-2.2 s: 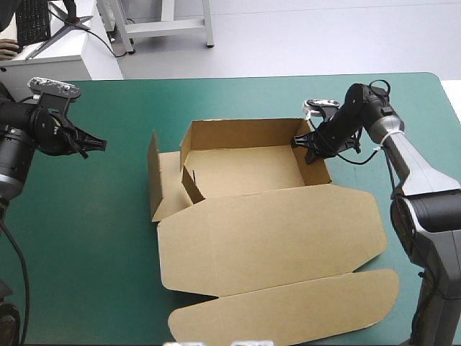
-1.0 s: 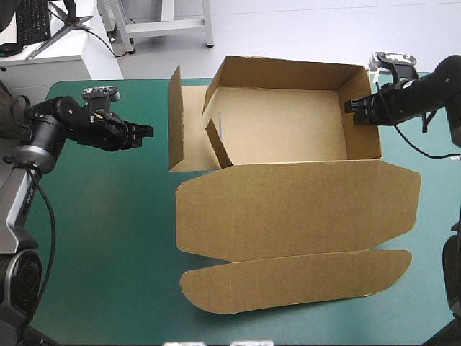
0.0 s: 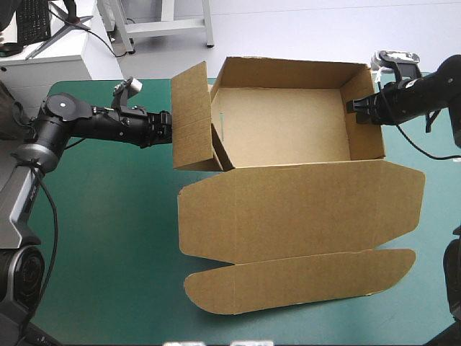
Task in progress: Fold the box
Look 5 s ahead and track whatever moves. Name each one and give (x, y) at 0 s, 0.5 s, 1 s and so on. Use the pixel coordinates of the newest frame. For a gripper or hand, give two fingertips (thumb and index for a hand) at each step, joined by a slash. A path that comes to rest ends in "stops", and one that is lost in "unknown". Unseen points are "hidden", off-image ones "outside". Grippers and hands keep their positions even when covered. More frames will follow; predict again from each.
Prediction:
brown cardboard box: (293, 184) (290, 184) (280, 190) (261, 203) (243, 213) (230, 214) (230, 217) (230, 221) (232, 222) (246, 228) (251, 232)
left gripper: (189, 133)/(189, 127) (195, 127)/(195, 121) (197, 125)/(197, 119) (194, 129)/(194, 123) (182, 143)/(183, 136) (165, 155)/(168, 150) (162, 159)/(166, 155) (158, 162)/(163, 160) (166, 157)/(172, 156) (185, 164)/(191, 164) (190, 170)/(196, 170)
right gripper: (357, 123)/(361, 121) (352, 124)/(357, 123) (340, 127)/(344, 125) (314, 129)/(318, 128) (293, 133)/(297, 132) (277, 132)/(282, 132) (279, 137)/(284, 136) (281, 142)/(286, 141) (289, 149)/(294, 149) (301, 162)/(306, 162) (304, 166)/(310, 166)
human hand: outside outside (16, 42)/(21, 47) (15, 41)/(20, 47) (15, 41)/(20, 47) (16, 40)/(20, 46) (13, 35)/(17, 40) (10, 31)/(14, 35) (18, 24)/(22, 21) (15, 24)/(19, 25) (15, 36)/(20, 42)

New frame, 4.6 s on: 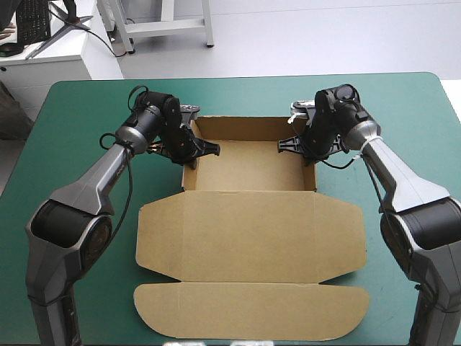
brown cardboard box: (251, 231) (251, 233) (248, 235) (247, 234) (247, 234) (247, 234) (247, 234) (247, 234) (246, 234) (288, 227) (365, 215)
left gripper: (189, 168)/(195, 168) (190, 170)/(196, 170) (192, 169)/(198, 170) (182, 161)/(205, 165) (184, 138)/(207, 142) (146, 89)/(172, 93) (109, 153)/(129, 154) (72, 234)/(86, 231) (78, 278)/(87, 278) (79, 291)/(86, 291) (76, 294)/(84, 294)
right gripper: (304, 165)/(309, 165) (305, 167)/(310, 167) (303, 166)/(316, 164) (297, 166)/(324, 165) (293, 145)/(321, 145) (299, 128)/(327, 128) (297, 140)/(325, 141) (294, 157)/(322, 158) (301, 160)/(312, 160) (350, 157)/(354, 157) (438, 151)/(438, 152)
human hand: (12, 25)/(16, 30) (16, 40)/(21, 46) (17, 42)/(21, 48) (17, 42)/(21, 48) (16, 41)/(21, 48) (16, 42)/(21, 48) outside outside outside outside outside

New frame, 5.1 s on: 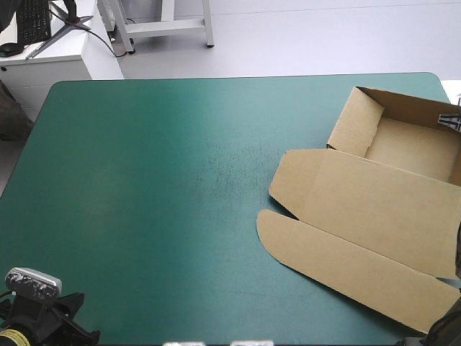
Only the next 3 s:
left gripper: (76, 295)/(83, 295) (75, 295)/(82, 295) (72, 292)/(80, 292) (71, 285)/(78, 286) (76, 283)/(83, 283) stops
right gripper: (460, 149)/(460, 151) (460, 138)/(460, 144) outside (427, 222)/(446, 223) (393, 278)/(400, 276) (389, 284)/(396, 282) (389, 284)/(396, 282)

